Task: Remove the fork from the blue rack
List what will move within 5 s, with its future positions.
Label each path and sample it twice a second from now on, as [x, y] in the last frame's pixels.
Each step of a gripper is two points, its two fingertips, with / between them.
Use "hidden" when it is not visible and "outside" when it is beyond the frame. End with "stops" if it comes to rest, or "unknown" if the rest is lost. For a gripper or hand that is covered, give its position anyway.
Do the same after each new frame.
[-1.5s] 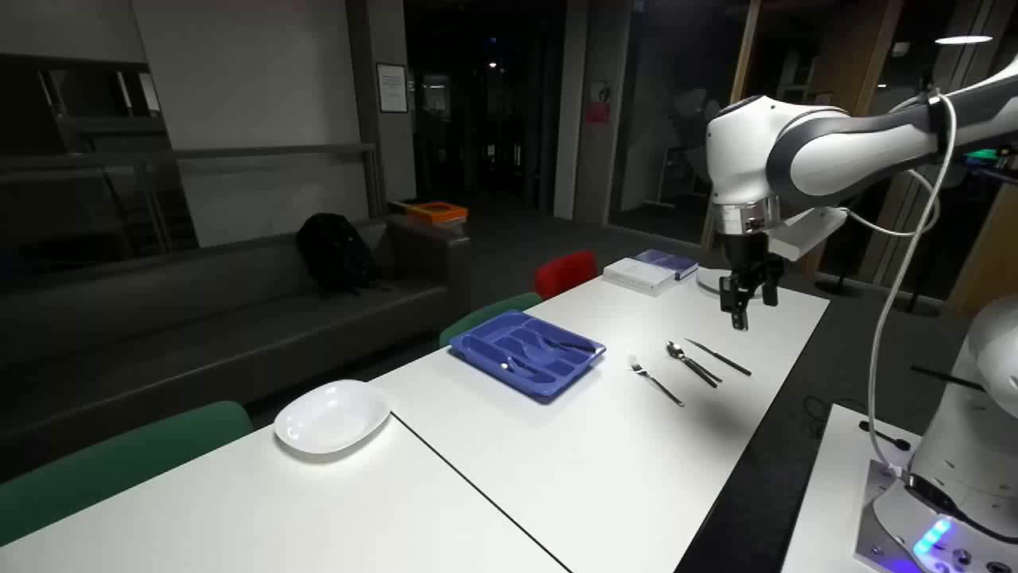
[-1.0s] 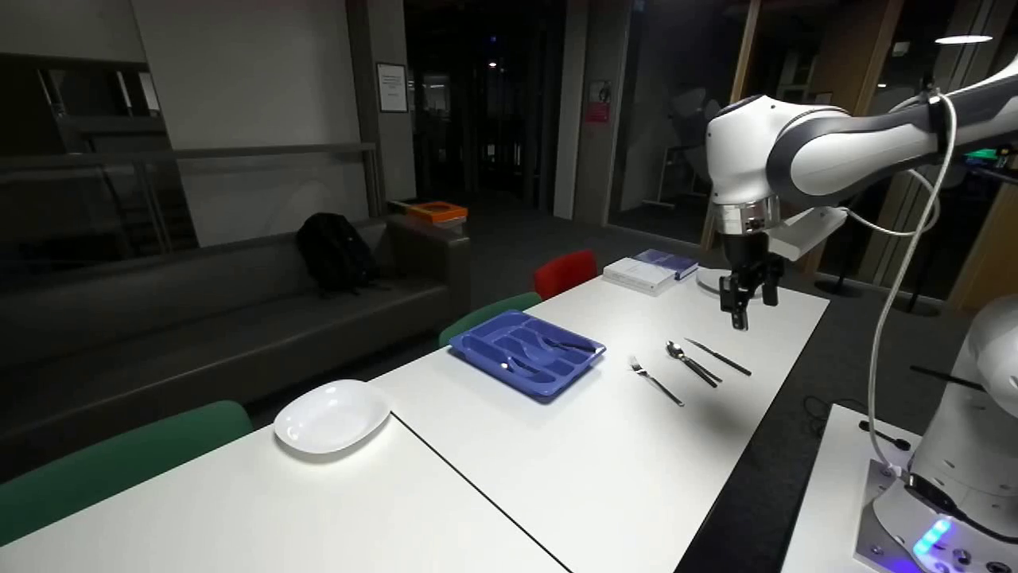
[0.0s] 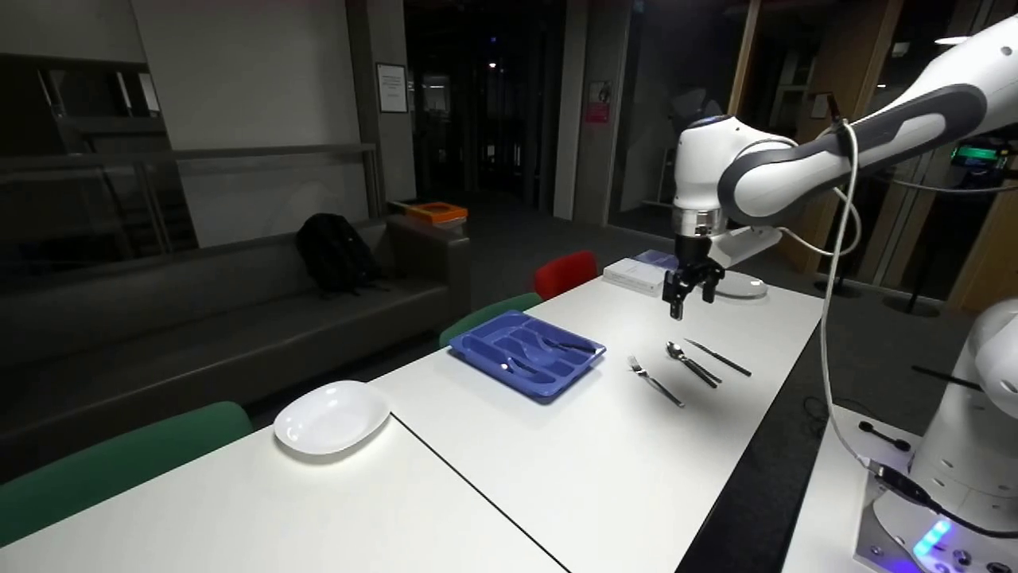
gripper: [705, 300]/[676, 316] [667, 280]/[640, 297] [642, 275]/[623, 293] [638, 272]/[621, 289] [633, 270]/[617, 288] [613, 273]/[599, 290] [604, 286]/[589, 301] [581, 299]/[566, 314] [569, 311]/[552, 325] [577, 310]/[559, 324] [584, 315]/[565, 329]

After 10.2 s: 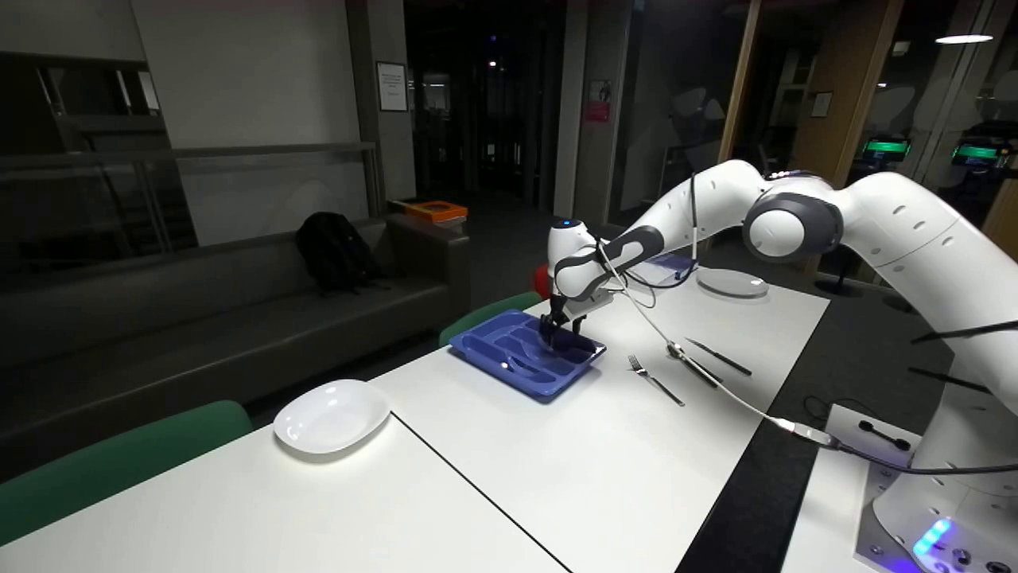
metal fork: [568, 345] [568, 345] [568, 345] [569, 344] [565, 335] [565, 325] [587, 325] [609, 325] [624, 333] [630, 355] [639, 372]
gripper: [575, 333]/[551, 345] [577, 336]/[554, 347] [578, 338]/[556, 348] [573, 345]/[562, 350] [568, 345]/[564, 347] [556, 319]/[552, 321] [572, 310]/[569, 311] [606, 319]/[603, 320] [628, 338]/[624, 338] [631, 361]/[627, 361] [640, 376]/[636, 376]

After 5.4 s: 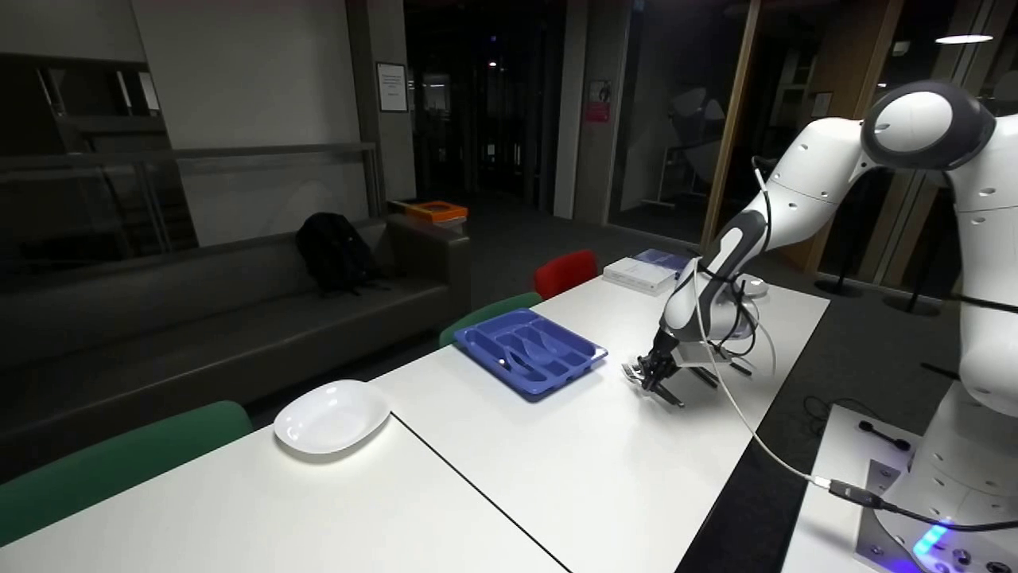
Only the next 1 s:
gripper: [649, 388]/[645, 388] [658, 392]/[645, 393] [672, 382]/[644, 383]

